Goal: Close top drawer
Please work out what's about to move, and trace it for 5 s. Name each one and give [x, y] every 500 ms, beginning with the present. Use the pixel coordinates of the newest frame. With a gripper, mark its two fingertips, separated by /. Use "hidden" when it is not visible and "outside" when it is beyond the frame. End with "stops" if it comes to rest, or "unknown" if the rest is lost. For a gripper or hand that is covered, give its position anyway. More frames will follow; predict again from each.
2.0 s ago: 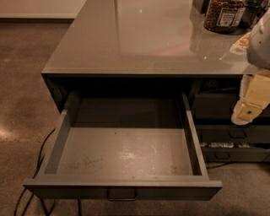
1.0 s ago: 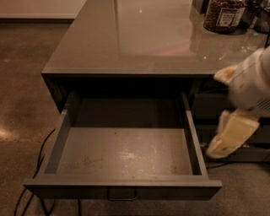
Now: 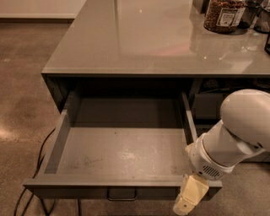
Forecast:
robot gripper: [186, 149]/[179, 212] [183, 151]/[173, 214] [172, 171]/[165, 214] [162, 198]/[161, 214] [166, 201]/[171, 214] [173, 195]/[187, 214] [184, 192]/[210, 214] [184, 189]/[217, 214] [184, 186]/[216, 214] [185, 183]/[215, 214] [186, 179]/[219, 214]

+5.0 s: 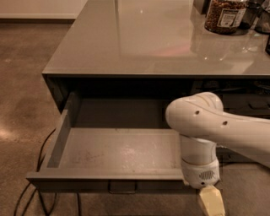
grey top drawer: [125, 142] [126, 138] [125, 132] [125, 128] [125, 125] [126, 120] [126, 114] [126, 111] [126, 109] stops
robot gripper: [186, 179]/[219, 214] [188, 172]/[221, 214] [193, 161]/[223, 206] [192, 158]/[220, 202] [186, 149]/[212, 187] [183, 140]/[206, 174] [180, 131]/[200, 161] [181, 121]/[200, 152] [183, 116]/[202, 148] [184, 115]/[204, 147] [181, 109]/[204, 142]

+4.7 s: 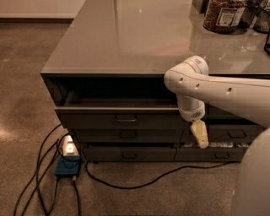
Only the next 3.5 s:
grey top drawer: [126, 109] [126, 107] [126, 104] stops
robot gripper: [185, 115]/[204, 146] [180, 107]/[203, 140] [179, 101]/[203, 136] [188, 101]/[208, 134] [192, 100]/[210, 133] [187, 97]/[206, 134] [182, 96]/[200, 133] [178, 92]/[197, 130]

